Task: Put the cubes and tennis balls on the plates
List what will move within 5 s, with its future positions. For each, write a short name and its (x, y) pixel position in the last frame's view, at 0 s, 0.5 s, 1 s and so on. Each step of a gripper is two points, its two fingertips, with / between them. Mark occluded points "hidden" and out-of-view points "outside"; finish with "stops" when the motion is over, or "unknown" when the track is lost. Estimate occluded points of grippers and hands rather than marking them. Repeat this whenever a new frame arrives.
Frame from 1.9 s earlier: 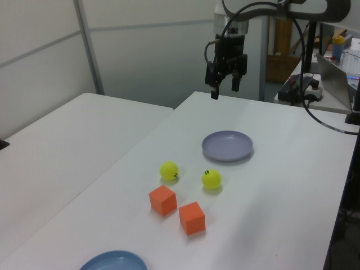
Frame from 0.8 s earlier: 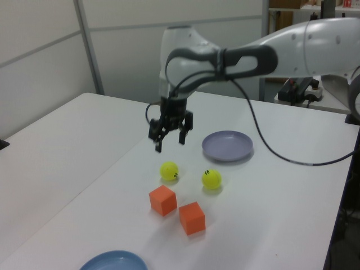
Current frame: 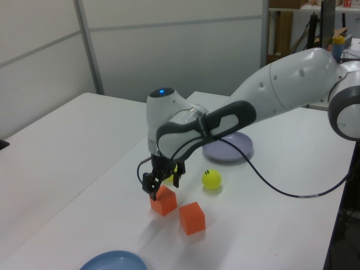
orange cube: (163, 200) (163, 200) (158, 202) (136, 230) (121, 264) (118, 269) stops
gripper: (175, 187)/(154, 199) (175, 193)/(154, 205) (166, 197)/(152, 205) (140, 207)/(125, 217) (129, 254)/(114, 269) (125, 268)/outside (124, 260)/outside (144, 203)/(120, 224) (187, 176)/(162, 191) (209, 193)/(183, 204) (207, 202)/(180, 211)

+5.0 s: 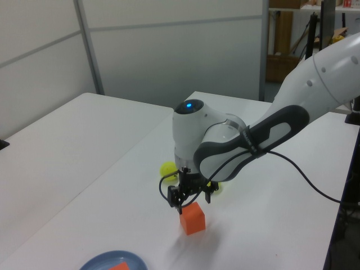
orange cube: (192, 218) (192, 218) (183, 217) (157, 196) (132, 239) (128, 260) (121, 263) (118, 265) (118, 268) (118, 266) (118, 265)
gripper: (207, 202)/(180, 211) (204, 213)/(178, 223) (191, 214)/(174, 221) (166, 192)/(147, 200) (135, 230)/(116, 242) (136, 257)/outside (127, 257)/outside (125, 259)/outside (125, 257)/outside (140, 187)/(110, 204) (192, 149)/(167, 157)

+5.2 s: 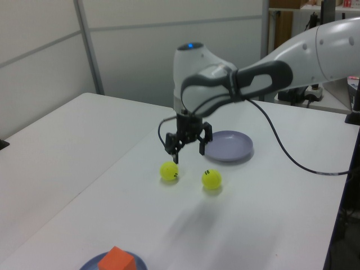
yellow tennis ball: (211, 179) (211, 179) (211, 179) (211, 179) (210, 180) (215, 151) (223, 140) (224, 145) (227, 150) stops
gripper: (200, 154)/(176, 161) (212, 165)/(190, 173) (221, 165)/(199, 173) (221, 172)/(200, 181) (218, 179)/(201, 186) (223, 146)/(207, 150) (230, 141)/(214, 144) (231, 143)/(215, 147) (224, 128)/(203, 130) (187, 143)/(166, 147) (177, 163)/(156, 168)

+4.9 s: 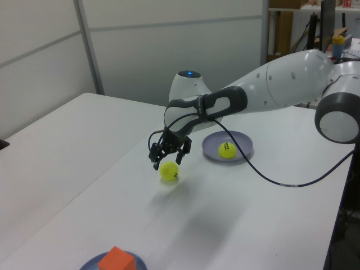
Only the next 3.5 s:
yellow tennis ball: (169, 171) (169, 171) (169, 172) (165, 160) (202, 115) (220, 134) (223, 138) (223, 138)
gripper: (177, 164)/(157, 169) (177, 163)/(156, 168) (178, 173)/(159, 179) (172, 162)/(157, 166) (209, 120)/(194, 121) (228, 137)/(213, 139) (235, 135)/(215, 139) (237, 94)/(216, 95)

